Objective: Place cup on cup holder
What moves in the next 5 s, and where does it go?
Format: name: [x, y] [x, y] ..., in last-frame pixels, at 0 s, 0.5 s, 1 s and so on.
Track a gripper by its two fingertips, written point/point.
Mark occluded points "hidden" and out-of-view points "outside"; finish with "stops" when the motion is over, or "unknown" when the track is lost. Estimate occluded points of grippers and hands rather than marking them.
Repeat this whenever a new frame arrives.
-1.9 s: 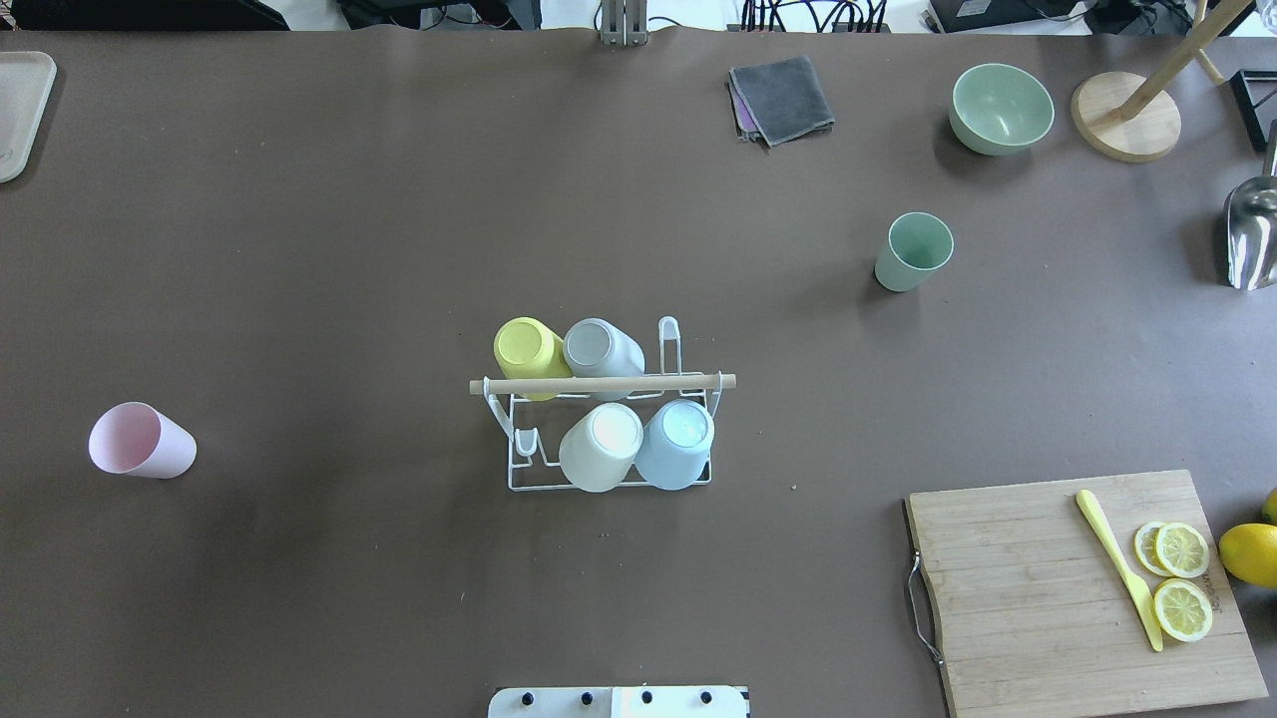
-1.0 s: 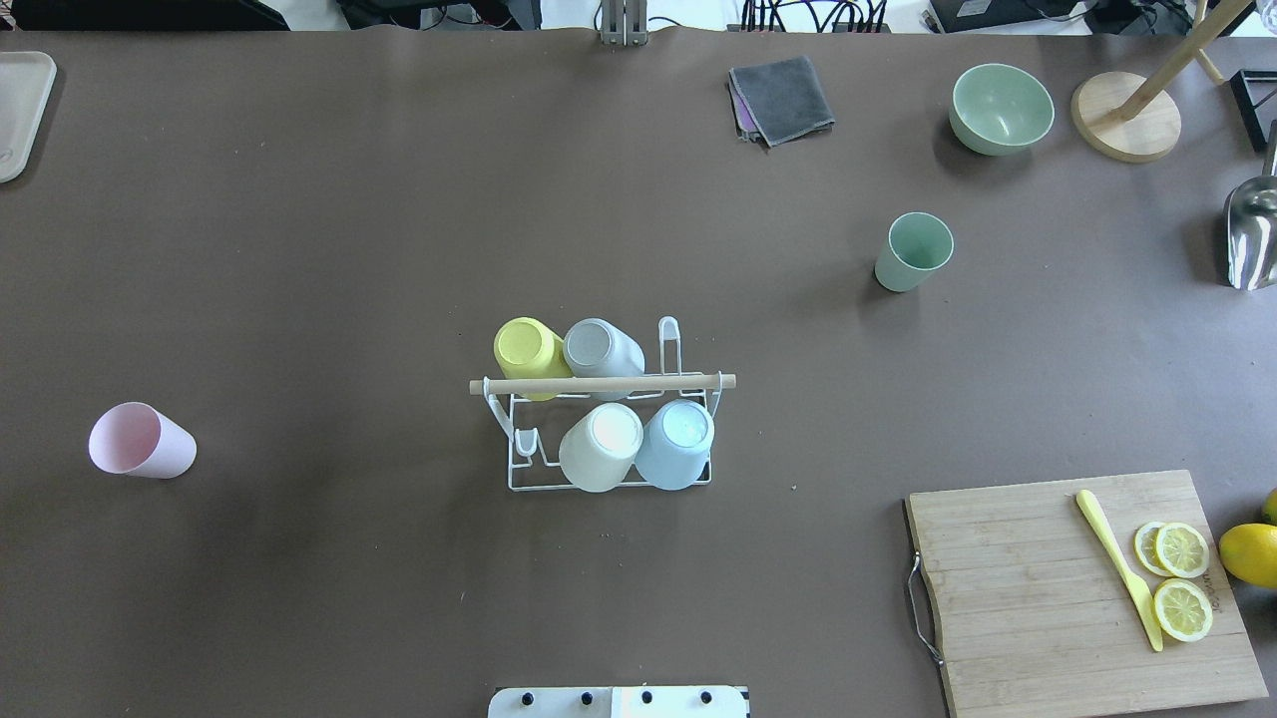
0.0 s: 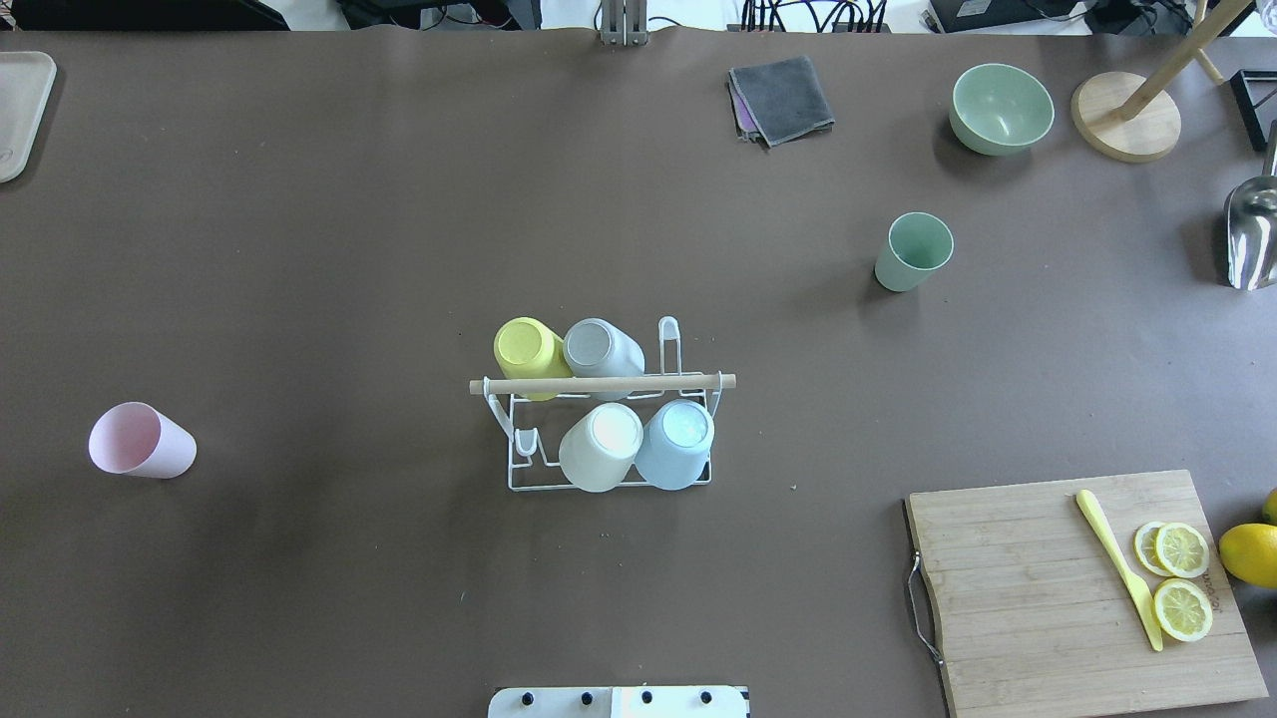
robot's left gripper: outside outside outside outside outside outside outside outside outside outside/[64, 282] [83, 275]/[161, 293]
robot's right gripper: outside outside outside outside [1215, 201]/outside [1131, 173]/[1212, 160] [1067, 114]/[1149, 104] [977, 116]/[1055, 108] [908, 129]/[982, 120] [895, 173]/[962, 160] [883, 197]/[948, 186]

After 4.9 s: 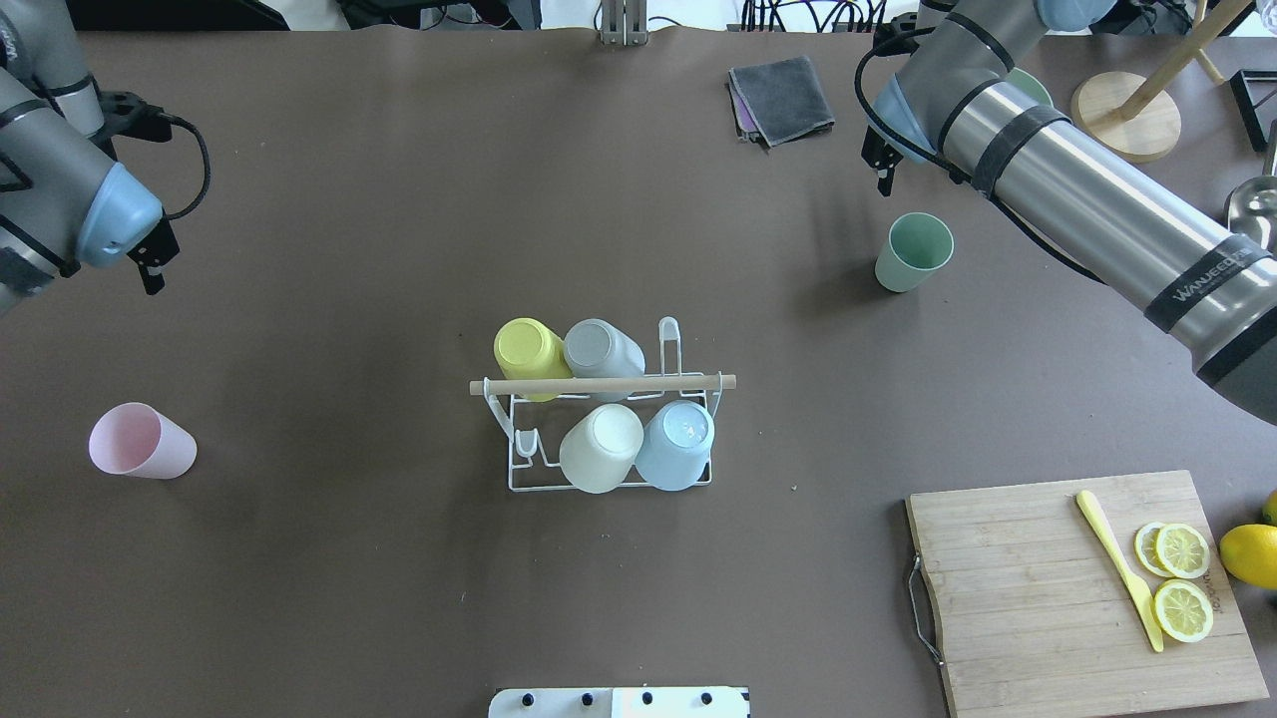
mint green cup: [914, 251] [914, 251] [914, 251] [914, 251] [914, 251] [914, 253] [914, 255] [914, 255] [914, 255] [916, 247] [916, 201]
robot's left gripper: [71, 272]/[151, 290] [101, 298]/[178, 321] [92, 306]/[169, 338] [92, 319]/[169, 351] [114, 328]/[182, 365] [128, 353]/[191, 393] [140, 380]/[199, 423] [135, 394]/[189, 442] [131, 408]/[182, 458] [122, 416]/[172, 468] [110, 424]/[159, 478]
robot's right gripper: [885, 196]/[951, 184] [868, 212]/[933, 201] [867, 242]/[932, 230] [865, 251]/[929, 241] [857, 265]/[921, 255] [860, 273]/[926, 262] [871, 280]/[934, 265] [872, 281]/[936, 265] [870, 279]/[931, 264] [881, 277]/[928, 264] [880, 229]/[928, 217]

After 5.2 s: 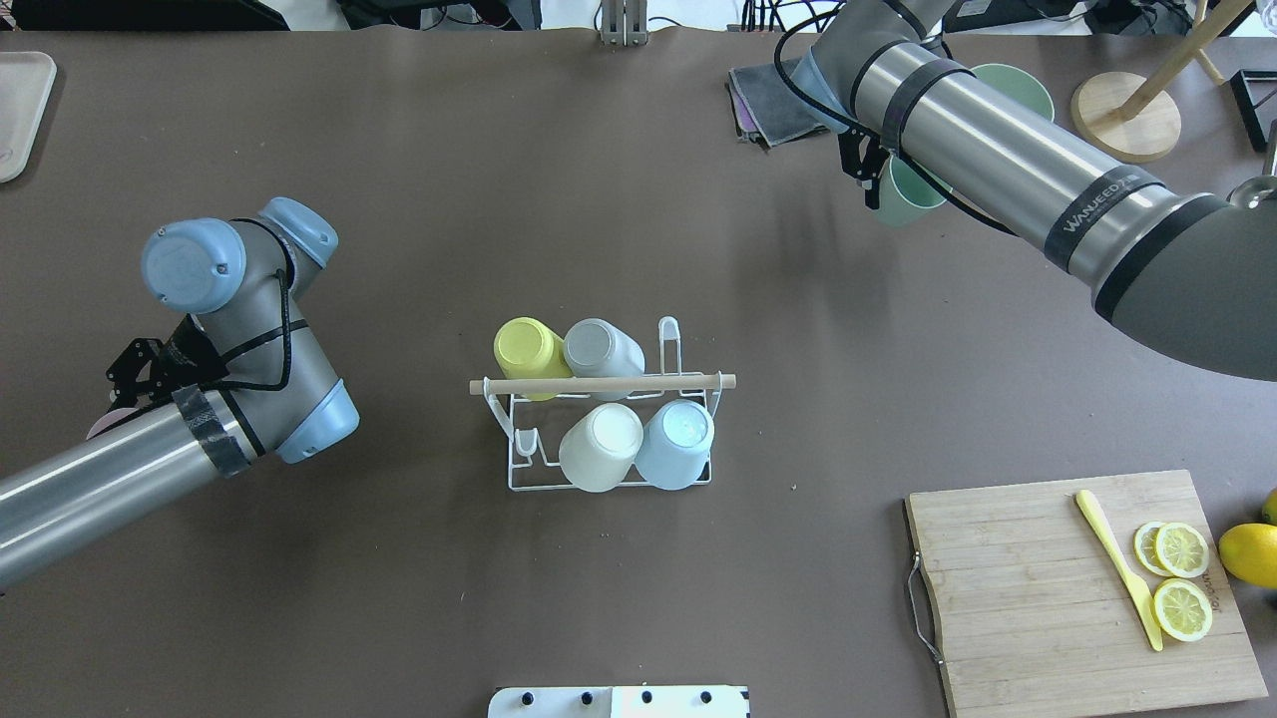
pink cup: [138, 441] hidden hidden hidden [285, 264] [348, 265] [402, 288] [432, 332] [470, 386] [497, 409] [505, 418]
mint green cup: [916, 182] [929, 138] [916, 105] [902, 73] [887, 50] [873, 53] [844, 60] [758, 116] [700, 190] [676, 224] [653, 246]
robot's left gripper: [107, 426]/[154, 480] [93, 421]/[132, 462] [104, 351]/[147, 386] [190, 298]/[233, 330] [247, 260]/[291, 288] [335, 262]/[382, 289] [385, 287]/[438, 314] [401, 322]/[461, 344] [447, 385]/[510, 406] [474, 406]/[537, 427] [481, 417]/[542, 438]
robot's right gripper: [875, 209]/[923, 198] [886, 161]/[934, 149] [868, 121]/[919, 110] [845, 78]/[895, 69] [840, 45]/[888, 37] [826, 33]/[871, 25] [809, 26]/[849, 20] [732, 87]/[764, 72] [673, 179]/[701, 154] [650, 210]/[678, 182] [620, 245]/[646, 216]

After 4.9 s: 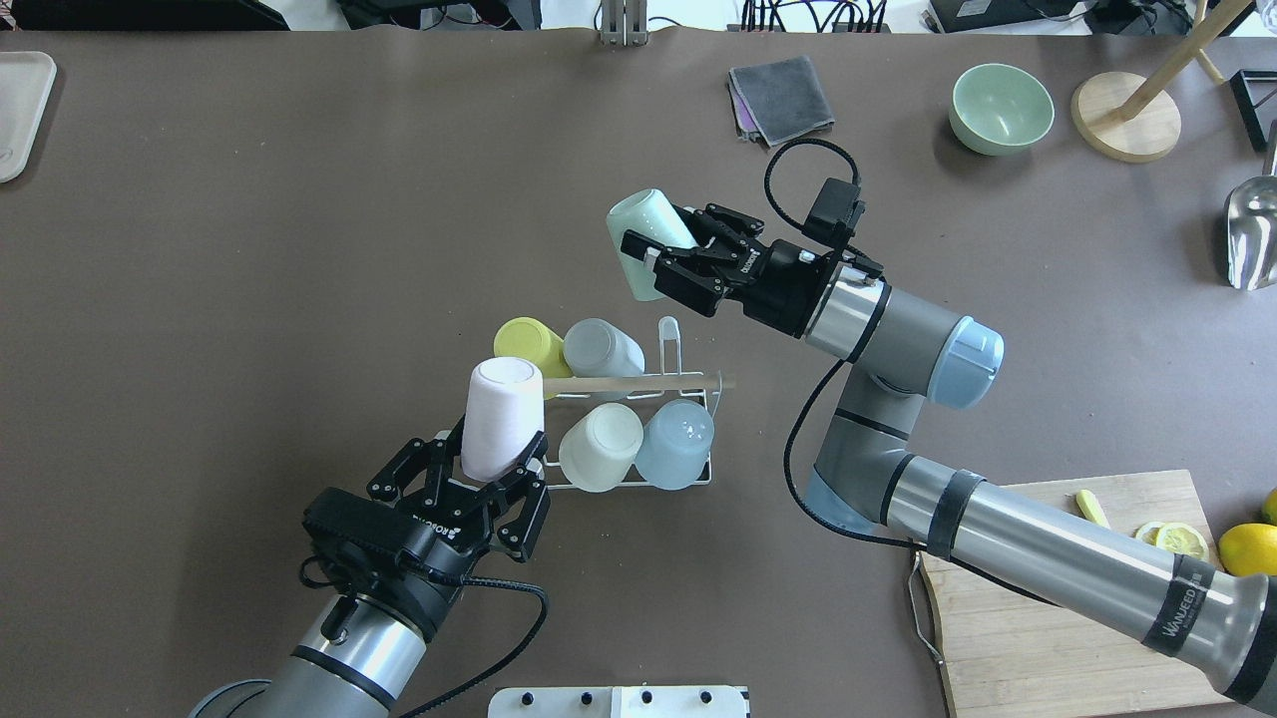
pink cup: [505, 419] [506, 414] [506, 409] [508, 410] [512, 426] [517, 443] [520, 455] [524, 462] stops
mint green cup: [652, 243] [655, 258] [657, 273] [659, 284] [662, 286] [665, 288] [663, 294] [657, 304] [658, 307] [663, 307] [666, 338]
robot's left gripper: [480, 416]/[541, 437] [482, 414]/[543, 434] [479, 401]/[540, 420] [485, 403]/[545, 422] [488, 407]/[548, 425] [483, 410]/[551, 431] [470, 408]/[555, 433] [415, 323]/[498, 347] [336, 239]/[414, 264] [217, 192]/[294, 210] [41, 178]/[126, 173]
robot's right gripper: [625, 235]/[651, 207] [615, 268]/[638, 236] [623, 281]/[645, 248] [632, 279]/[653, 247] [641, 279]/[661, 246] [643, 286]/[661, 252] [639, 289]/[657, 254] [629, 302]/[647, 268] [634, 306]/[651, 271] [639, 305]/[656, 270] [647, 303]/[671, 256]

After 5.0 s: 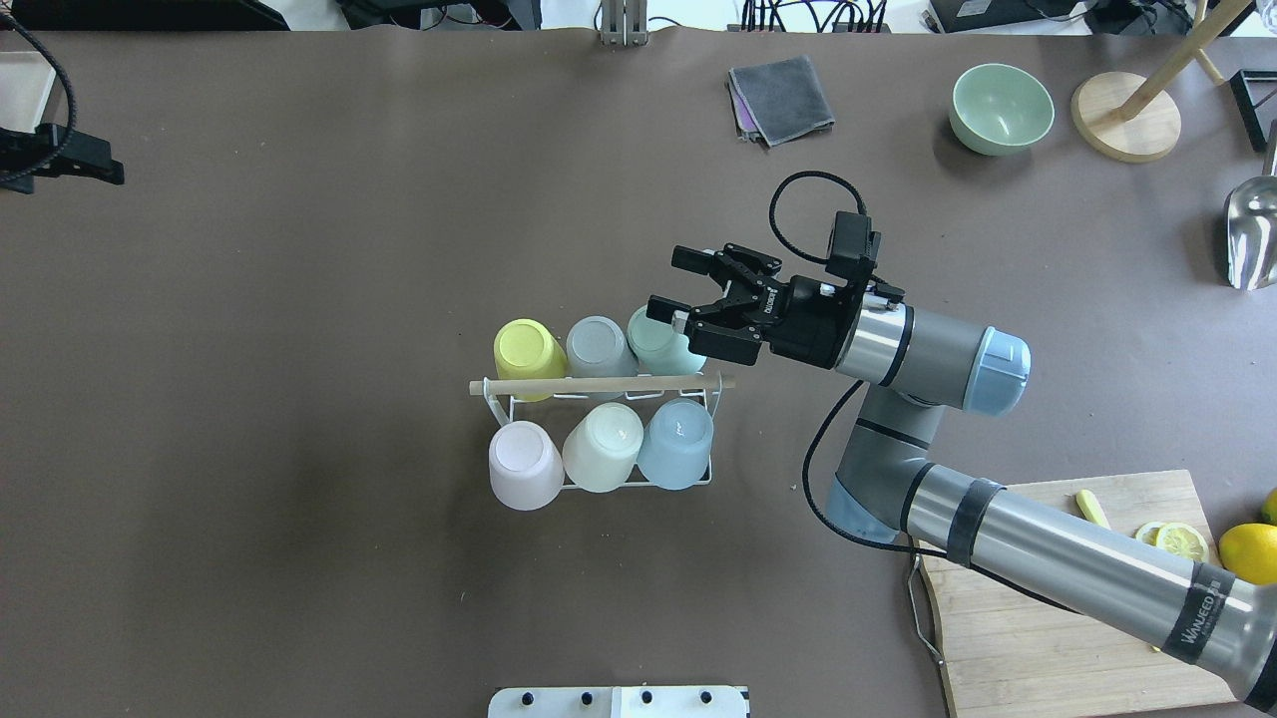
robot's left gripper: [30, 179]/[115, 172] outside outside outside outside outside outside outside outside outside outside
robot's right gripper: [648, 300]/[672, 254] [691, 213]/[720, 170] [789, 93]/[834, 70] [849, 30]/[904, 29] [880, 70]/[954, 79] [1037, 197]/[1117, 207] outside outside outside outside outside

